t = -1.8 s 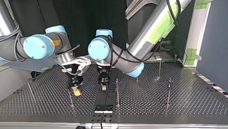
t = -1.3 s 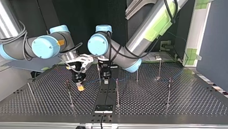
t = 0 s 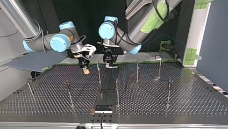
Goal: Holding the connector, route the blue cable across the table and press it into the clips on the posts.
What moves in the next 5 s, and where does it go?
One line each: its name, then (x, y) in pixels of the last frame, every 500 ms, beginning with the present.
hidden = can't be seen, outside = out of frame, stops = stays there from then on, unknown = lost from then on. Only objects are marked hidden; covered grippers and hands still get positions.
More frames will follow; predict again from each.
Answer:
blue cable with connector: (147, 65) (146, 65) (145, 65) (144, 65) (142, 65) (138, 65) (136, 66) (133, 66) (131, 66) stops
robot's left gripper: (108, 67) (108, 59) (105, 60) (105, 65) (107, 72) (110, 74) (109, 70) (104, 68) (98, 60) (87, 55) (86, 56)
robot's right gripper: (88, 69) (89, 62) (87, 61) (86, 63) (82, 66) (80, 69) (78, 69) (75, 69) (71, 71) (68, 72) (68, 71)

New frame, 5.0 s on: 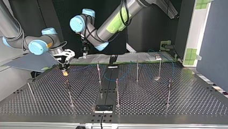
blue cable with connector: (130, 67) (130, 67) (130, 68) (130, 68) (130, 68) (130, 68) (130, 68) (130, 68) (128, 70) (127, 71) (126, 72)
robot's left gripper: (86, 56) (85, 60) (86, 64) (87, 66) (88, 69) (87, 70) (88, 70) (86, 70) (83, 72) (81, 72) (80, 74)
robot's right gripper: (68, 71) (68, 71) (68, 71) (68, 72) (69, 71) (69, 71) (71, 71) (70, 72) (63, 79) (59, 81) (56, 82)

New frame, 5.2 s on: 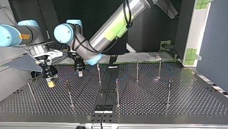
robot's left gripper: (81, 76) (83, 85) (83, 89) (84, 88) (83, 85) (78, 80) (75, 74) (75, 73) (81, 71) (85, 71) (90, 64)

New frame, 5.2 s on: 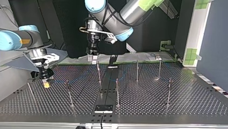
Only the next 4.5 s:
robot's left gripper: (92, 62) (98, 58) (102, 52) (106, 46) (111, 41) (116, 36) (121, 30) (122, 28) stops

